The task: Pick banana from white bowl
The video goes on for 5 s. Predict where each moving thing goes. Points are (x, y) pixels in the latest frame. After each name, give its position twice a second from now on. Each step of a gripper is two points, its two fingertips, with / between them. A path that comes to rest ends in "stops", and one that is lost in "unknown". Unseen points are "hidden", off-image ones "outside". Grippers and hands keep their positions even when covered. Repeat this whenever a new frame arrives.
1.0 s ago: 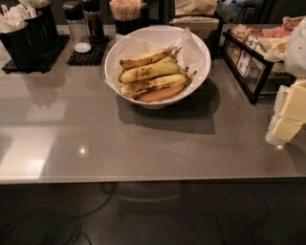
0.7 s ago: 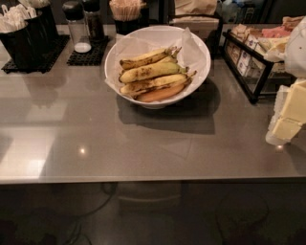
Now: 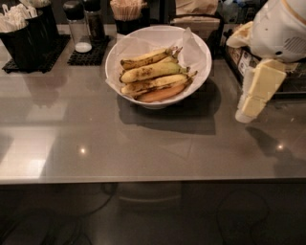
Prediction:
robot gripper with yellow fingers: (242, 119)/(229, 43) (229, 99)/(216, 27) (216, 90)/(199, 25) (204, 86)/(183, 27) (192, 79)/(172, 24) (178, 75)/(161, 23) (169, 71)/(156, 30) (162, 67)/(155, 42) (158, 69)/(152, 45) (156, 76)/(149, 53) (155, 78)/(149, 59)

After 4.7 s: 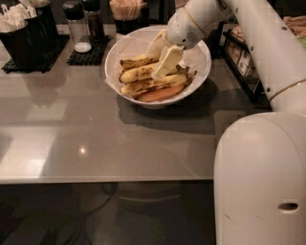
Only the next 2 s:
yellow banana with green end: (152, 72) (152, 72) (154, 70) (158, 64) (165, 51)
robot gripper with yellow fingers: (155, 78)/(148, 55) (155, 78)/(150, 62) (158, 76)/(154, 61) (164, 70)/(161, 54) (173, 59)/(170, 41)

